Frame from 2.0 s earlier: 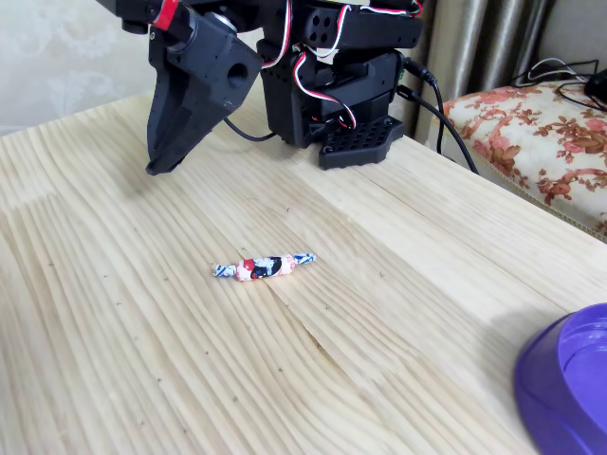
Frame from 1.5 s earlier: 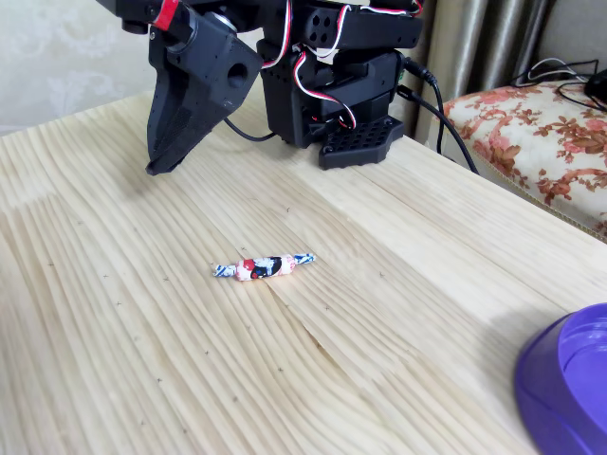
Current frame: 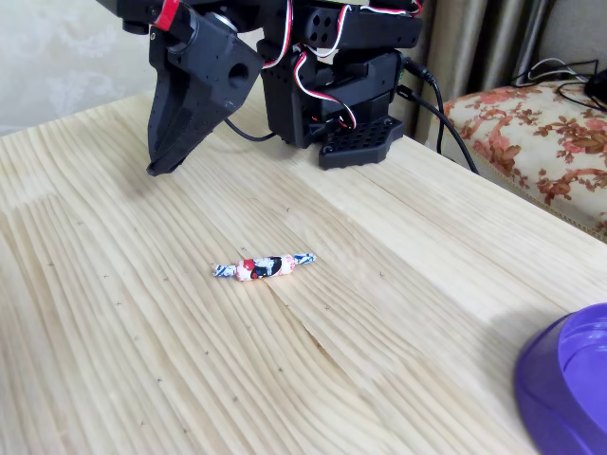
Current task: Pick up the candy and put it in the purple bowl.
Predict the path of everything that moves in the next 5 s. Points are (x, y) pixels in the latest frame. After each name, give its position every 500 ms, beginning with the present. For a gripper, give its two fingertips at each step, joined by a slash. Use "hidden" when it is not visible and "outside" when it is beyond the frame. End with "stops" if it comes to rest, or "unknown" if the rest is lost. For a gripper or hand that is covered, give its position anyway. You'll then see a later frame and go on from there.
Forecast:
black robot gripper: (153, 165)/(156, 173) (148, 154)/(152, 162) (144, 143)/(148, 151) (140, 129)/(145, 138) (139, 108)/(146, 119) (137, 87)/(146, 100) (143, 92)/(159, 100) (159, 136)/(191, 131) (183, 179)/(214, 161) (212, 221)/(232, 192) (241, 264)/(249, 222)

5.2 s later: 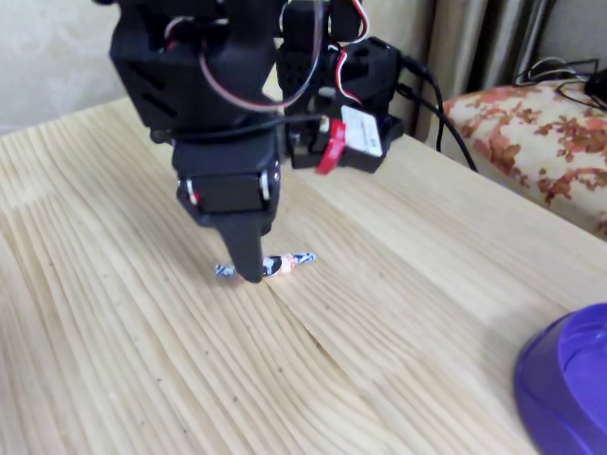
wrapped candy: (265, 266) (265, 266) (265, 266) (265, 266) (264, 266) (260, 262) (299, 239) (402, 186) (465, 155) hidden hidden
black robot gripper: (253, 281)/(256, 234) (252, 286)/(253, 242) (252, 292)/(251, 249) (252, 291)/(249, 255) (252, 286)/(249, 259) (246, 278)/(247, 256) (281, 252)/(290, 233) (380, 198)/(400, 179) (439, 166)/(466, 147) outside outside

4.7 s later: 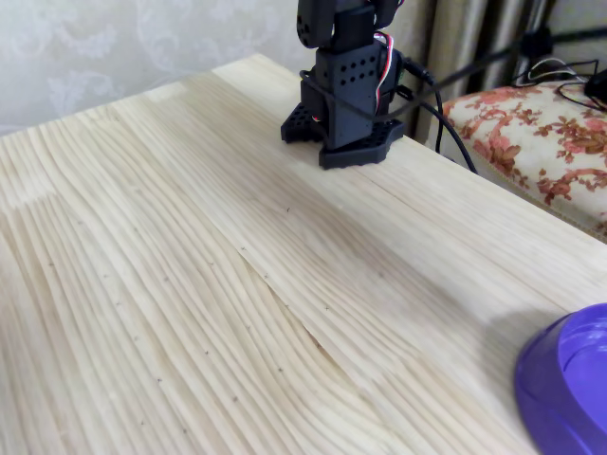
black robot gripper: outside outside outside outside (535, 210)/(541, 195) (312, 119)/(319, 116) (95, 42)/(102, 51) (124, 110)/(128, 119) (143, 154)/(147, 162) (146, 161)/(150, 169) (145, 160)/(149, 169)

